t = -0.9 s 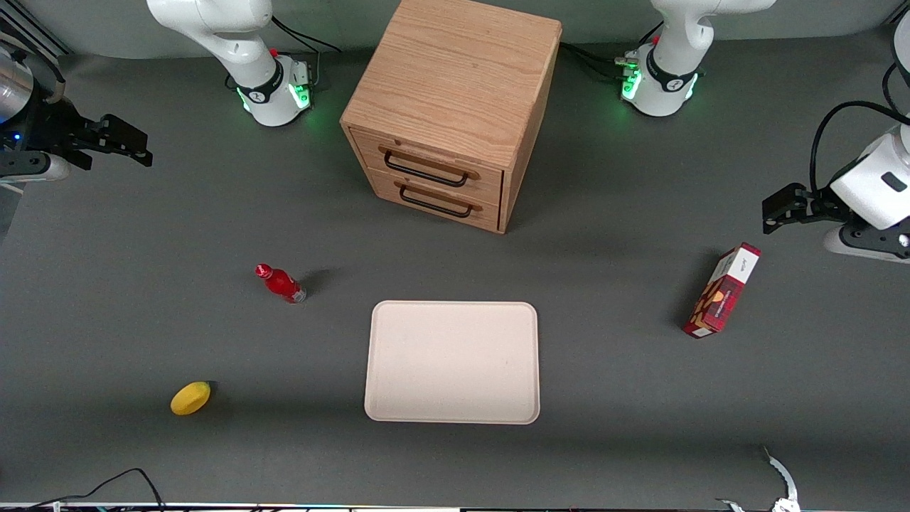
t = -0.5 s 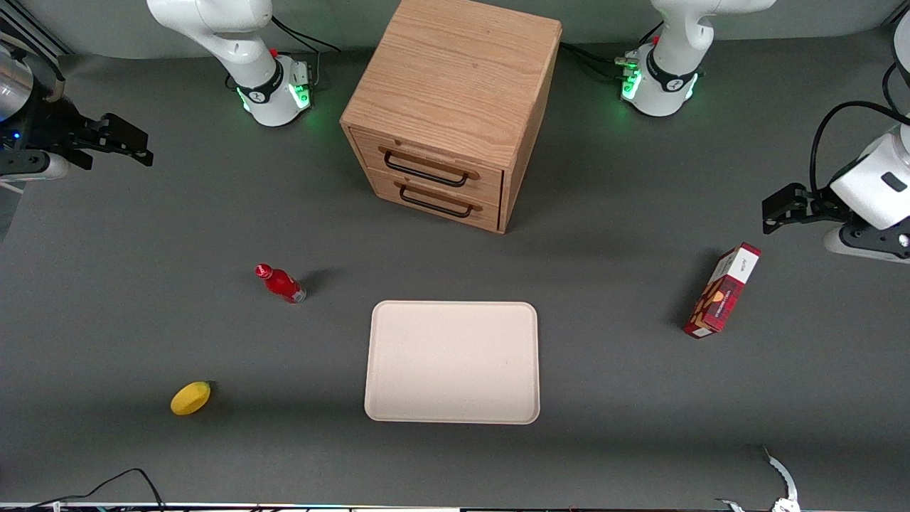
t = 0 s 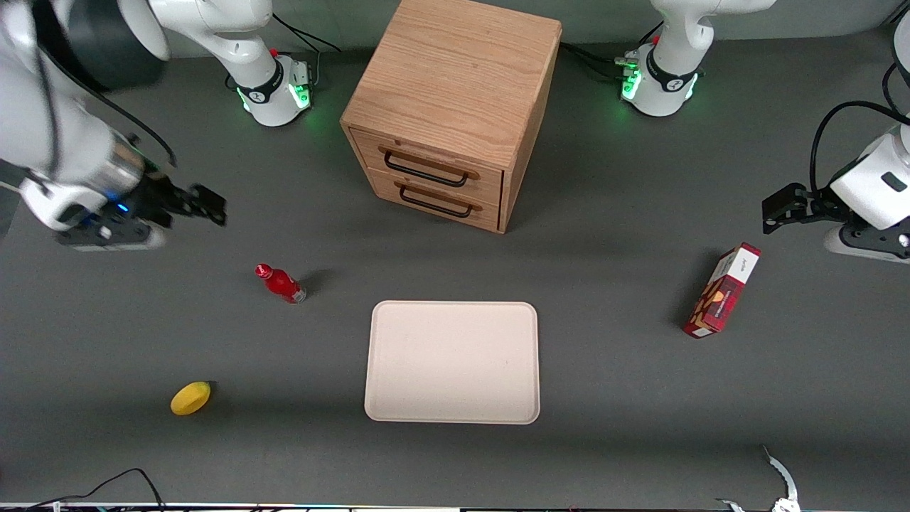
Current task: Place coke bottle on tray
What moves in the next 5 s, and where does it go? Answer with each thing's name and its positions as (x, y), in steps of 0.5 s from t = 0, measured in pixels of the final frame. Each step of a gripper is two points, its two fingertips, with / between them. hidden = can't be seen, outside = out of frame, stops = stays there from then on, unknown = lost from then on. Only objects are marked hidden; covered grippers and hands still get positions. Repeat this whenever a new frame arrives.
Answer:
red coke bottle: (282, 283) (282, 283) (282, 283) (282, 283) (268, 283) (273, 282) (321, 342) (365, 380) (378, 384) stops
gripper: (170, 222)/(220, 220) (232, 270)/(272, 271) (245, 274)/(284, 276) (259, 277)/(274, 278) (251, 279)/(265, 279) (221, 266)/(238, 266) (288, 338)/(304, 342) (343, 377)/(356, 383) (352, 378)/(365, 384) (345, 375)/(372, 388) (309, 333)/(354, 351)

